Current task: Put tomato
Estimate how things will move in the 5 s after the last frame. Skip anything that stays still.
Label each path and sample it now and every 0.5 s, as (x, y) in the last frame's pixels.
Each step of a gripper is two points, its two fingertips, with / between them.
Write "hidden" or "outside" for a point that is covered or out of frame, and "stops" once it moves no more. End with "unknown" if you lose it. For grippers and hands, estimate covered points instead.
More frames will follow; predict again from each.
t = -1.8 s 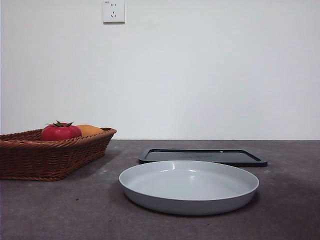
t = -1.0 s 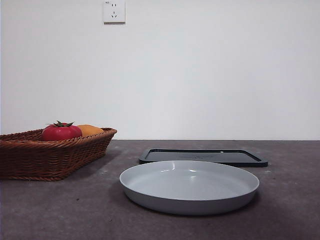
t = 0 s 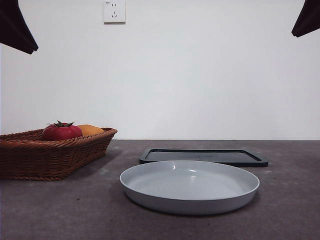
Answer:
red tomato: (61, 139) (61, 139) (61, 139) (61, 139) (57, 134) (54, 107) (131, 87) (182, 136) (184, 160) (186, 165) (186, 166)
left gripper: (31, 53)/(37, 49) (16, 60)/(49, 43) (21, 82)/(65, 66) (37, 122)/(79, 115) (40, 134)/(79, 133) (40, 111)/(79, 113) (114, 94)/(160, 92) (162, 138)/(216, 144) (164, 159)/(216, 169) (165, 152)/(218, 152) (147, 93)/(191, 80)
right gripper: (293, 34)/(297, 37) (277, 28)/(311, 42) (271, 25)/(317, 44) stops

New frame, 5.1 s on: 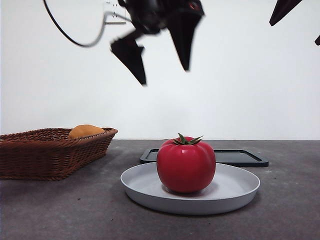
red tomato: (186, 166) (186, 166) (186, 166) (186, 166) (186, 166) (186, 166) (187, 158) (190, 123) (195, 138) (196, 142) (195, 142)
left gripper: (145, 85)/(187, 71) outside outside (26, 23)/(70, 7) stops
right gripper: (271, 25)/(317, 44) (271, 25)/(316, 44) (269, 23)/(313, 44) (237, 38)/(280, 61) (173, 100)/(219, 113) (155, 163)/(202, 157) (169, 168)/(206, 161) (174, 128)/(206, 124) (182, 142)/(209, 140) (178, 119)/(211, 119) (216, 70)/(255, 66)

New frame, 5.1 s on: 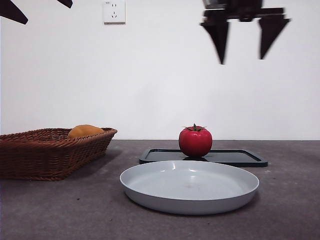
left gripper: (26, 23)/(70, 7) (26, 23)/(70, 7) (26, 23)/(70, 7) (38, 19)/(56, 12) (44, 18)/(50, 15) outside outside outside outside outside outside
right gripper: (222, 64)/(262, 59) (268, 38)/(311, 37) (296, 21)/(318, 29) (316, 13)/(319, 19) outside outside outside outside outside outside outside

